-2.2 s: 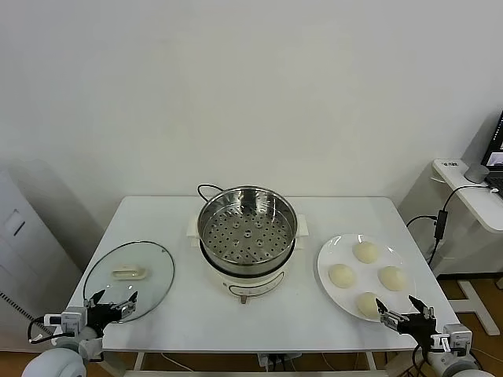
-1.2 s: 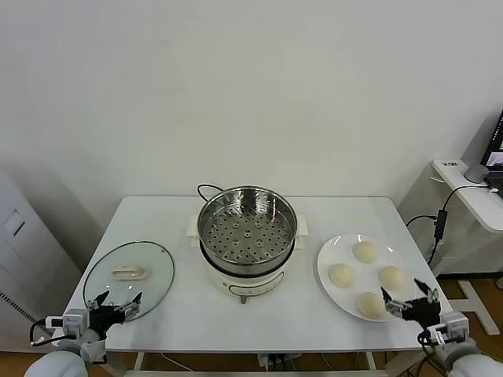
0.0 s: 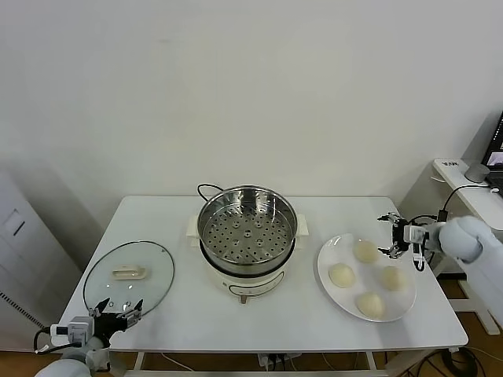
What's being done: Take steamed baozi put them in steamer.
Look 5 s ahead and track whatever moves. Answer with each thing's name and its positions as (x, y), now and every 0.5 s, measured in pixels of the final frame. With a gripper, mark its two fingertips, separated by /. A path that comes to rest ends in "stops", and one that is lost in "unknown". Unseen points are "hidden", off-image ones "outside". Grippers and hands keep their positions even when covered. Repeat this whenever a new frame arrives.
white baozi: (365, 251) (365, 251) (365, 251) (365, 250) (365, 247) (340, 196) (276, 175) (251, 188) (244, 206) (245, 211) (247, 213)
robot's left gripper: (109, 301)/(140, 301) (110, 297)/(141, 298) (112, 296)/(144, 296) (114, 296)/(145, 297) (113, 298)/(145, 299) (116, 297)/(148, 298) (119, 297)/(150, 300) (120, 301)/(151, 304) stops
robot's right gripper: (381, 224)/(382, 251) (372, 233)/(379, 259) (365, 238)/(373, 263) (364, 244)/(369, 261) (365, 236)/(368, 248) (323, 181)/(329, 194) (259, 175)/(272, 184) (244, 192)/(259, 195) (239, 209)/(253, 210) (239, 215)/(258, 217) (239, 205)/(265, 209)

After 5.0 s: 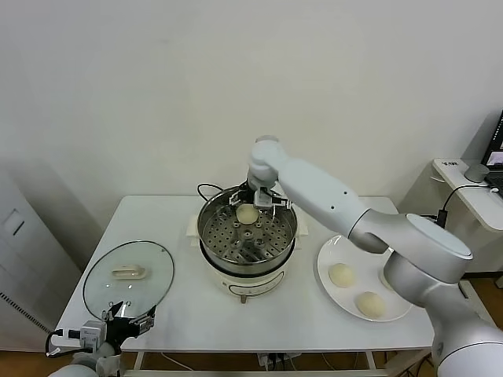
white baozi: (341, 275) (341, 275) (341, 275) (341, 275) (341, 275) (341, 275) (341, 268) (333, 243) (299, 210) (257, 209) (237, 218)
robot's right gripper: (239, 205)/(265, 209) (269, 184)/(297, 193) (313, 207)/(338, 226) (333, 230)/(348, 254) (339, 253)/(351, 278) (340, 267)/(349, 289) (343, 272)/(349, 285) (332, 232)/(337, 245) (295, 200)/(298, 214) (252, 205)/(252, 219) (235, 222)/(235, 235)

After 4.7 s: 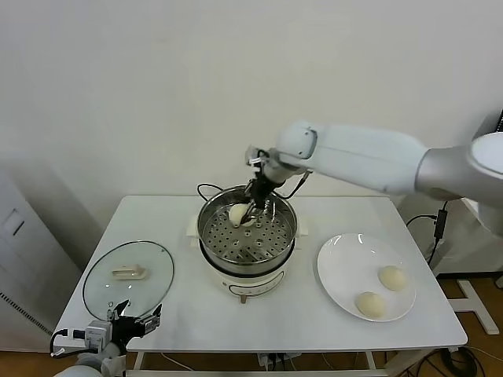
white baozi: (240, 214) (235, 220) (229, 225) (224, 230) stops
white baozi: (370, 304) (370, 304) (370, 304) (370, 304) (370, 304) (370, 304) (370, 304) (370, 304) (370, 303) (356, 249) (299, 200)
robot's right gripper: (242, 214)/(243, 228) (232, 224)/(232, 237) (230, 221)/(229, 241) (258, 196)/(259, 222) (339, 211)/(346, 237) (368, 250)/(379, 278) (371, 275)/(383, 303) (370, 293)/(381, 317) (372, 299)/(377, 313) (351, 235)/(357, 248) (288, 195)/(299, 206)

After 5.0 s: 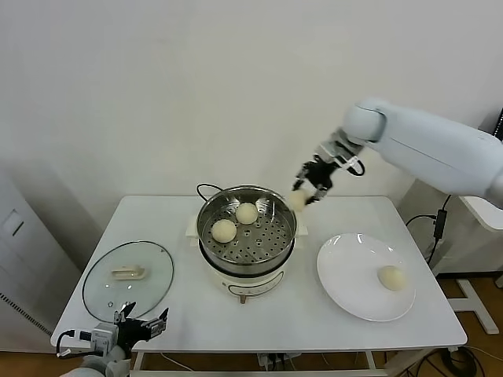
white baozi: (299, 200) (280, 218) (260, 237) (245, 253) stops
robot's right gripper: (288, 195)/(299, 206) (243, 223)/(258, 228) (239, 246)/(254, 246) (235, 256)/(258, 255) (245, 229)/(275, 232) (311, 206)/(339, 223) (370, 223)/(390, 247) (384, 243)/(400, 268) (387, 258)/(401, 284) (388, 269)/(398, 288) (391, 270)/(398, 283)

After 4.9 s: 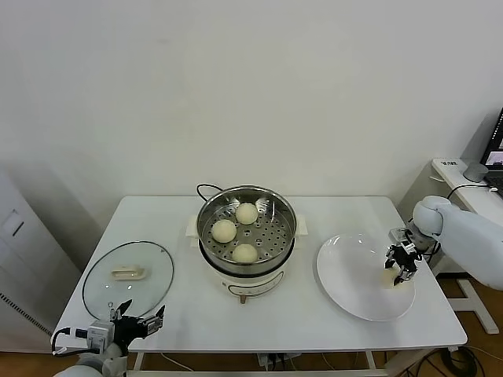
white baozi: (392, 277) (374, 242) (341, 208) (302, 207) (277, 213) (274, 226) (274, 230) stops
robot's left gripper: (131, 303)/(162, 307) (131, 301)/(162, 306) (134, 299)/(165, 304) (136, 299)/(167, 304) (135, 300)/(166, 305) (134, 299)/(165, 304) (134, 300)/(165, 305) (129, 292)/(161, 296) (129, 278)/(161, 281) (125, 273)/(158, 280) (112, 266)/(140, 282)
robot's right gripper: (390, 272)/(397, 284) (380, 241)/(387, 253) (338, 202)/(343, 214) (292, 197)/(295, 209) (278, 210)/(280, 222) (278, 223)/(280, 235) (275, 209)/(277, 233) (294, 171)/(288, 195) (328, 162)/(310, 177) (370, 193)/(346, 199) (399, 237)/(372, 237)

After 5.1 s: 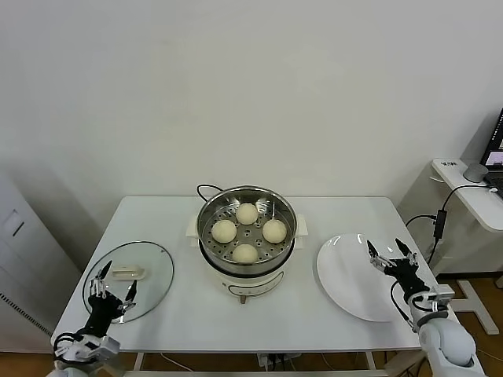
glass lid with cream handle: (129, 281) (129, 281) (129, 281) (129, 281) (126, 279) (118, 269) (115, 242) (149, 223) (186, 216) (216, 215) (231, 218)
robot's left gripper: (110, 264)/(136, 282) (111, 264)/(121, 283) (118, 261)/(123, 279) (121, 251)/(125, 269) (124, 254)/(127, 264) (116, 250)/(117, 251) (110, 222)/(110, 223) (142, 199)/(143, 201) (182, 191)/(183, 193) (213, 190)/(213, 191) (229, 191)/(230, 193)
robot's right gripper: (399, 241)/(372, 242) (397, 255)/(370, 254) (394, 262)/(367, 262) (390, 262)/(363, 263) (389, 262)/(362, 263) (389, 257)/(363, 259) (391, 252)/(365, 254) (390, 250)/(364, 253) (390, 249)/(363, 252) (389, 250)/(362, 253) (386, 251)/(360, 254)

